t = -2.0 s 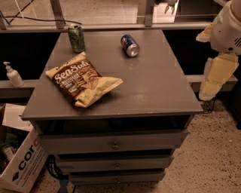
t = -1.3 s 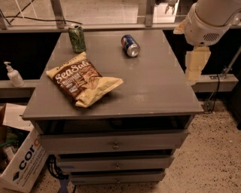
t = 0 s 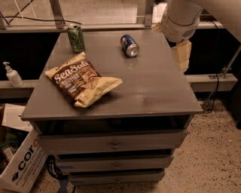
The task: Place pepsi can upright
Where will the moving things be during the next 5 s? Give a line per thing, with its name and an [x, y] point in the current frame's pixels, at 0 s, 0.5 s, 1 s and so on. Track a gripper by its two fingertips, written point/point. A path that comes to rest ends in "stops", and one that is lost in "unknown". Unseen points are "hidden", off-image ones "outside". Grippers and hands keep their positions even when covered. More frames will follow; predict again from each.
robot gripper: [153, 29]/[182, 72] [142, 30]/[174, 63] [131, 32]/[168, 58] [124, 38]/[165, 55] [120, 39]/[163, 53] [119, 38]/[162, 52] [119, 37]/[162, 50] [120, 35]/[163, 47] [120, 32]/[163, 42] [121, 31]/[163, 39] [121, 31]/[162, 37]

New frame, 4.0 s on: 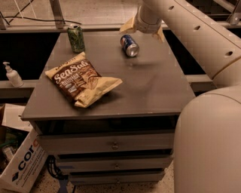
robot gripper: [120, 32]/[163, 42] [121, 31]/[163, 39] [121, 31]/[162, 37] [121, 31]/[160, 37] [120, 33]/[157, 38] [119, 34]/[154, 38] [117, 36]/[151, 39] [115, 37]/[148, 39] [115, 39]/[146, 40] [117, 40]/[143, 40] [123, 42]/[140, 41]

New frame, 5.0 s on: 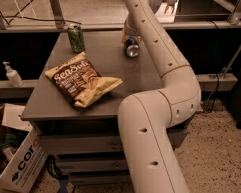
blue pepsi can: [132, 46] [133, 46] [134, 45] [134, 45] [138, 43] [140, 50] [137, 59] [137, 59] [137, 61] [135, 64] [128, 66]
robot gripper: [123, 42]/[140, 41] [124, 42]/[142, 42] [125, 41]/[144, 43] [124, 41]/[143, 44] [128, 37]/[148, 42] [129, 42]/[149, 49] [127, 52]/[147, 58] [127, 52]/[147, 58] [127, 53]/[147, 59] [121, 50]/[153, 60] [115, 47]/[159, 61]

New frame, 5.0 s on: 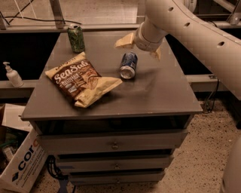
blue pepsi can: [128, 66] [124, 65] [119, 64] [123, 65] [123, 65] [121, 64] [123, 63] [126, 56] [127, 54] [131, 54] [139, 60]
robot gripper: [115, 47]/[159, 61] [113, 48]/[157, 61] [110, 51]/[154, 62] [106, 52]/[150, 62] [108, 56]/[141, 63] [112, 60]/[133, 63] [114, 58]/[134, 62] [117, 51]/[137, 55] [118, 48]/[138, 52] [121, 47]/[140, 51] [129, 51]/[142, 54]

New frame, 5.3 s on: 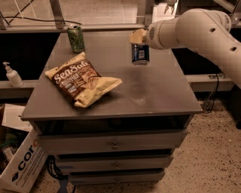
blue pepsi can: [140, 49] [139, 43] [134, 40] [135, 41] [135, 42] [137, 42] [137, 42] [139, 43] [142, 44] [143, 48] [143, 53]
robot gripper: [130, 41]/[139, 41] [130, 34]/[137, 33] [124, 32]/[132, 30] [125, 33]/[132, 31] [125, 36]/[133, 31] [127, 37]/[134, 31] [128, 37]/[135, 30] [130, 38]/[137, 30] [134, 40]/[141, 31] [136, 45]/[143, 35] [136, 51]/[143, 40]

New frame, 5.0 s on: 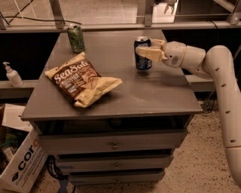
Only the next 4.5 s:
blue pepsi can: [143, 53] [144, 55] [145, 58] [148, 59] [152, 61] [150, 61] stops
robot gripper: [136, 51]/[143, 40] [137, 53]/[144, 42] [139, 56]/[145, 44] [140, 61]/[145, 44] [142, 66]/[146, 44] [144, 68]/[149, 43] [146, 70]/[151, 41] [153, 74]/[160, 44] [158, 74]/[165, 43] [160, 74]/[167, 43]

